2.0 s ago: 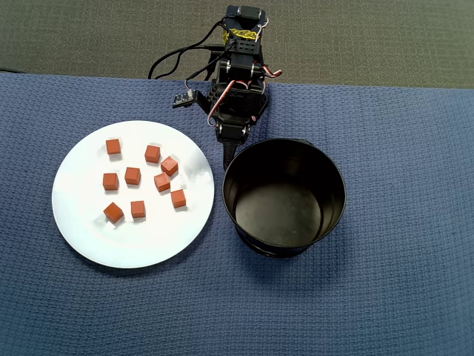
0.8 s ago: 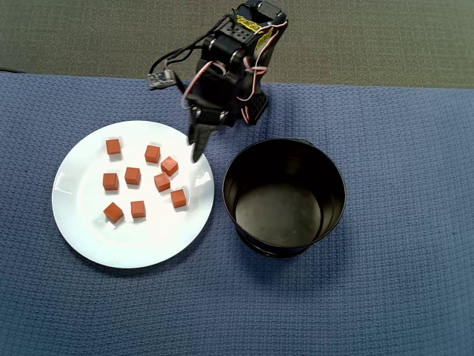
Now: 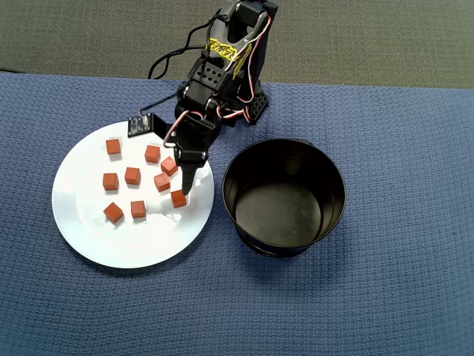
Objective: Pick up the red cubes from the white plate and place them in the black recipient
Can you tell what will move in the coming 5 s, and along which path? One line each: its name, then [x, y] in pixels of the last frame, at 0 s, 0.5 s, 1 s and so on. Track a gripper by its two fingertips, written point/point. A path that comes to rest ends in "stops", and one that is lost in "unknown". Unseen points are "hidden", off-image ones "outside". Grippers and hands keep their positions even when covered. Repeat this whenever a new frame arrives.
red cube: [178, 198] [178, 198] [178, 198] [178, 198] [176, 197] [215, 165] [308, 212] [316, 211] stops
gripper: [184, 176]/[185, 188] [189, 182]/[194, 196] [185, 192]/[190, 205] [178, 197]/[182, 209] [175, 195]/[175, 197] [215, 166]/[215, 167] [237, 176]/[250, 195] [153, 173]/[161, 195] [150, 171]/[164, 187] [148, 179]/[157, 193] [153, 179]/[158, 188]

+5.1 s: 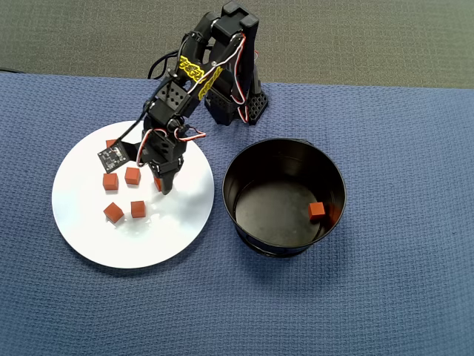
red cube: [162, 182] [205, 192] [248, 202] [286, 219] [298, 229] stops
red cube: [133, 176] [133, 176] [133, 176] [133, 176] [133, 176] [133, 176] [133, 175] [133, 173] [170, 182] [233, 197] [296, 211]
gripper: [155, 180]/[160, 188] [159, 182]/[160, 184] [204, 171]/[205, 173] [245, 179]/[262, 204] [132, 175]/[131, 196] [138, 164]/[135, 182] [140, 166]/[137, 182] [133, 171]/[132, 181] [134, 169]/[133, 171] [242, 174]/[245, 180] [174, 179]/[182, 200]

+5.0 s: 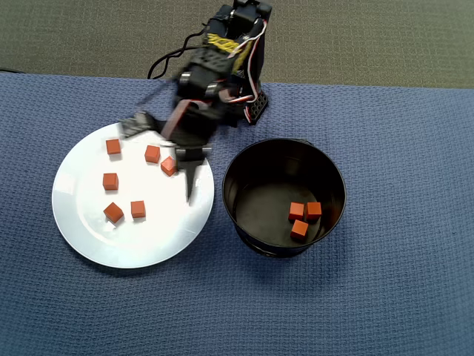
red cube: [110, 181] [110, 181] [110, 181] [110, 181] [108, 180] [163, 171] [256, 196] [290, 216] stops
gripper: [174, 179]/[182, 200] [120, 163]/[123, 182] [106, 168]/[104, 183] [104, 175]/[102, 188] [112, 181]/[112, 183] [140, 173]/[140, 175] [250, 162]/[261, 178] [141, 178]/[143, 197] [136, 194]/[135, 213] [134, 203]/[133, 218] [136, 203]/[135, 217]

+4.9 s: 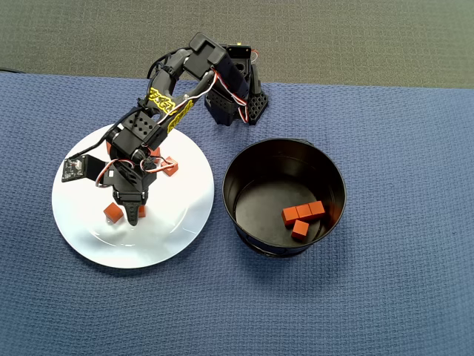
red cube: [138, 209] [138, 209] [163, 210] [224, 214] [273, 218] [268, 219] stops
red cube: [113, 212] [113, 212] [113, 212] [113, 212] [113, 212] [113, 212] [113, 212] [113, 212] [113, 212] [116, 205] [122, 194]
gripper: [135, 203]/[135, 218] [140, 203]/[142, 216] [140, 202]/[140, 204] [186, 188]/[186, 190] [245, 186]/[263, 213] [142, 183]/[150, 214] [122, 196]/[136, 222] [114, 204]/[129, 226] [109, 204]/[128, 223] [103, 211]/[117, 225] [107, 211]/[108, 213]

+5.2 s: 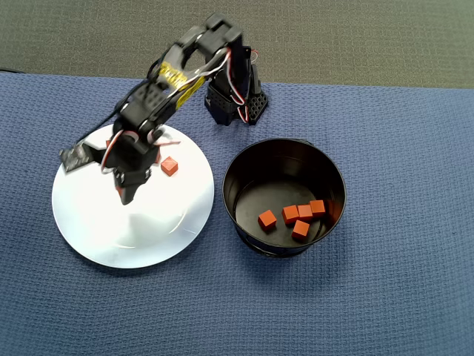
red cube: [267, 220] [267, 220] [274, 236] [276, 240] stops
red cube: [124, 190] [214, 181] [272, 183] [281, 185] stops
gripper: [117, 197]/[118, 199] [204, 188]/[205, 190] [204, 176]/[221, 200] [134, 162]/[144, 190] [132, 134]/[134, 157] [111, 119]/[112, 140] [119, 130]/[121, 149] [125, 135]/[126, 153] [120, 137]/[120, 153] [115, 139]/[115, 142] [113, 147]/[113, 149]

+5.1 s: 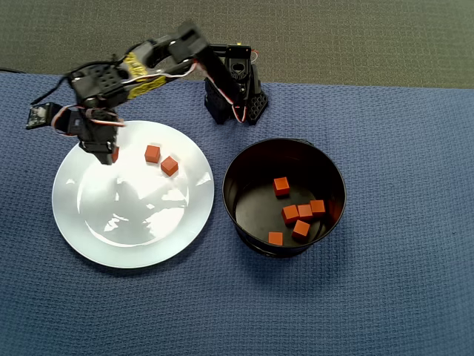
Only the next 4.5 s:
red cube: [112, 154] [194, 181] [251, 203] [268, 216] [278, 224] stops
red cube: [153, 154] [153, 154] [153, 154] [153, 154] [153, 154] [153, 154] [153, 153] [157, 151] [172, 159] [255, 197]
gripper: [113, 151]/[113, 153] [177, 186]/[177, 188] [227, 181]/[237, 204] [152, 164]/[152, 181] [155, 141]/[158, 160] [147, 141]/[147, 157] [154, 144]/[152, 159] [151, 147]/[151, 149] [161, 154]/[161, 157] [258, 174]/[266, 187]

